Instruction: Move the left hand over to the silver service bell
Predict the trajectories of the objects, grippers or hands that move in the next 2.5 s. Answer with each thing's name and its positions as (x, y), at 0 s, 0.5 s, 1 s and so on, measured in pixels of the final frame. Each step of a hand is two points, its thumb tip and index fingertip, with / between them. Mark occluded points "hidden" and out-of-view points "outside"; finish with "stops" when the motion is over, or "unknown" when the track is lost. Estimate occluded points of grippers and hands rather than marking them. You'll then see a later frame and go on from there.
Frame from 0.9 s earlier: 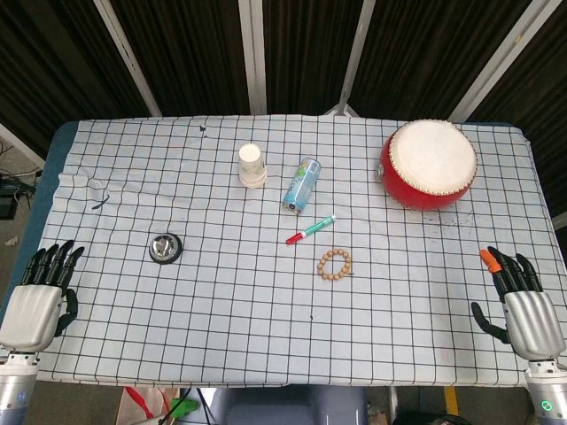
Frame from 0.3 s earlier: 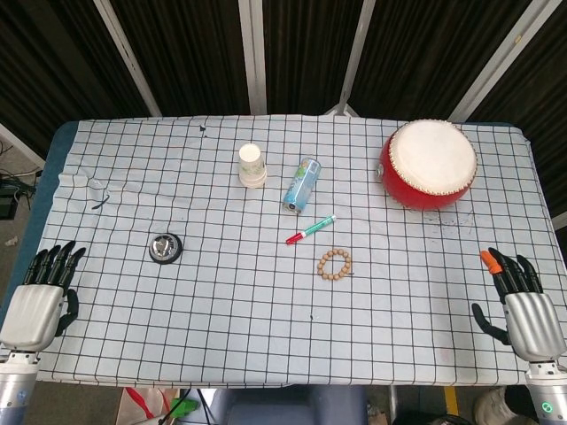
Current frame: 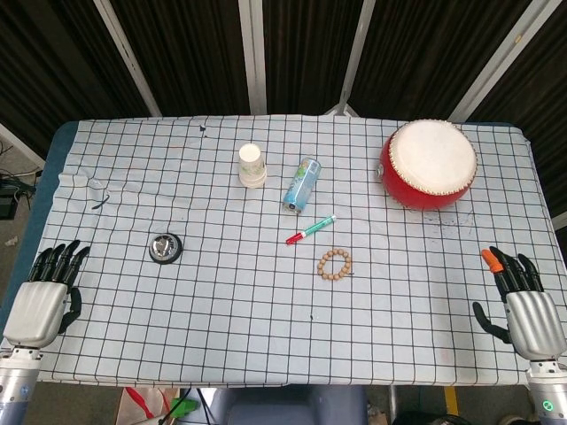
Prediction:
left robot hand: (75, 289)/(89, 248) (105, 263)/(119, 229) (147, 251)/(163, 221) (164, 248)/(175, 224) (167, 246)/(179, 220) (159, 242)/(175, 209)

